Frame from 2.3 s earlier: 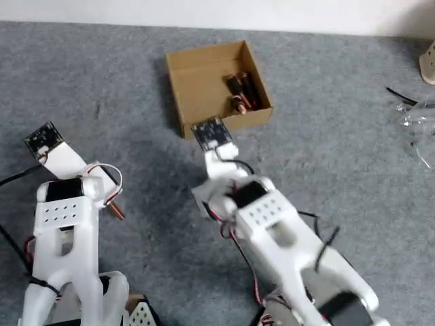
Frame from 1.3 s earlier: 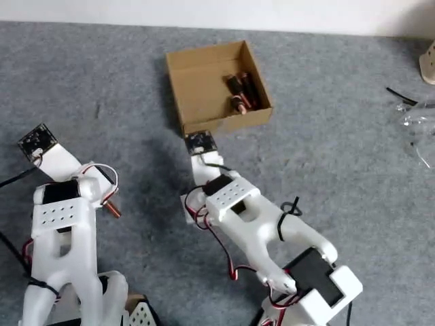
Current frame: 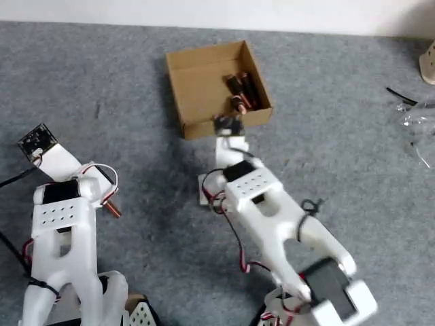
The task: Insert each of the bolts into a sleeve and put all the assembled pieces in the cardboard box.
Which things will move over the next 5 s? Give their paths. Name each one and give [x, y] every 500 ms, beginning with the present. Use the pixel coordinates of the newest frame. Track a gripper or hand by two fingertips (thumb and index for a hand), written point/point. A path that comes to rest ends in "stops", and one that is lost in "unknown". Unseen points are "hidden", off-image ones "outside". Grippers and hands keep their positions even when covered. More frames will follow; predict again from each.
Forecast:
copper-brown bolt: [109, 205] hidden hidden hidden [152, 141] [170, 148] [187, 153] stops
black sleeve: hidden [217, 178] [216, 179] [216, 179] [215, 180] [212, 185] [211, 189] stops
left gripper: [100, 200]/[108, 194] [106, 190]/[115, 185] [117, 177]/[129, 173] [130, 163]/[146, 158] [144, 148]/[164, 144] [164, 152]/[183, 149] [181, 156]/[199, 155] stops
right gripper: [213, 196]/[224, 192] [211, 182]/[221, 176] [209, 176]/[220, 170] [208, 177]/[219, 170] [207, 177]/[218, 170] [202, 182]/[212, 173] [202, 186]/[214, 176] stops

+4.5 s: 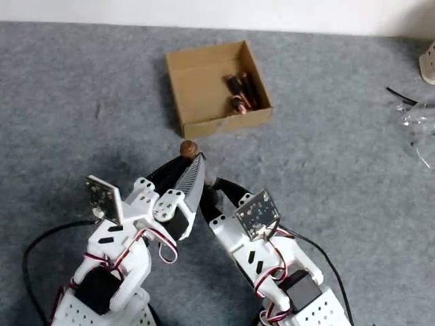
copper-brown bolt: [190, 152] [189, 153] [188, 153] [187, 153] [194, 158] [196, 161] [195, 161] [197, 164] [201, 171] [207, 179] [211, 186]
left gripper: [185, 156]/[202, 153] [184, 156]/[201, 154] [183, 157]/[199, 155] [182, 158]/[198, 155] [189, 162]/[205, 160] [190, 164]/[206, 163] [189, 164]/[205, 163] [192, 169]/[207, 167] [197, 175]/[212, 173] [202, 181]/[218, 180] [205, 186]/[222, 186]

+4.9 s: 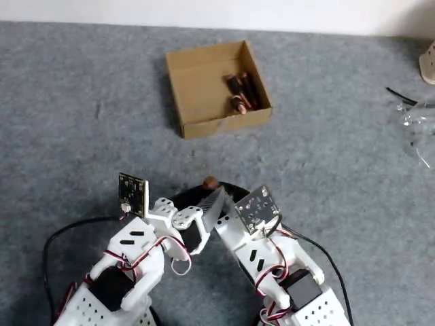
copper-brown bolt: [211, 185] [211, 187] [211, 189] [214, 188] [215, 190] [214, 189] [222, 183] [228, 175] [223, 141] [215, 102] hidden
black sleeve: [219, 198] [218, 197] [217, 196] [217, 195] [217, 194] [216, 193] [224, 188] [230, 179] [226, 146] [218, 107] hidden
left gripper: [207, 185]/[223, 186] [201, 186]/[217, 187] [195, 187]/[211, 188] [180, 180]/[198, 178] [121, 166]/[140, 160] [120, 151]/[127, 150] [124, 145]/[128, 146] stops
right gripper: [209, 191]/[220, 183] [208, 190]/[218, 182] [207, 190]/[217, 182] [206, 188]/[216, 178] [205, 186]/[215, 177] [205, 185]/[215, 176] [212, 179]/[223, 170] [218, 171]/[230, 161] [214, 140]/[226, 130] [218, 99]/[230, 93] [238, 90]/[250, 87]

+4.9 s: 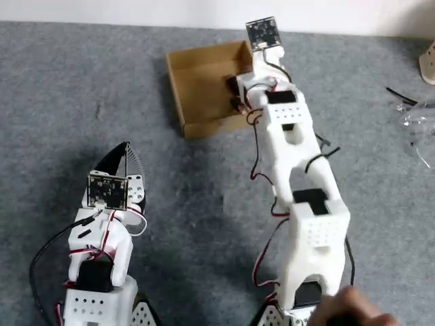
short bolt assembled with black sleeve: [239, 105] hidden hidden [226, 107] stops
left gripper: [126, 142]/[129, 143] [126, 142]/[129, 143] [126, 142]/[129, 143] [126, 142]/[129, 143] [127, 142]/[130, 143] [128, 143]/[131, 143] [128, 143]/[131, 143] [128, 143]/[131, 143] [130, 143]/[134, 143] [138, 155]/[142, 155] [143, 176]/[147, 177]
right gripper: [239, 90]/[251, 86] [233, 93]/[246, 89] [228, 97]/[241, 91] [243, 85]/[271, 80] [259, 58]/[299, 53] [275, 31]/[327, 26] [303, 36]/[372, 36] [299, 109]/[367, 108] [284, 152]/[340, 148] [285, 170]/[331, 169] [289, 190]/[327, 193]
human hand: [311, 322]/[325, 299] [308, 322]/[310, 301] [305, 322]/[296, 303] outside outside outside outside outside outside outside outside

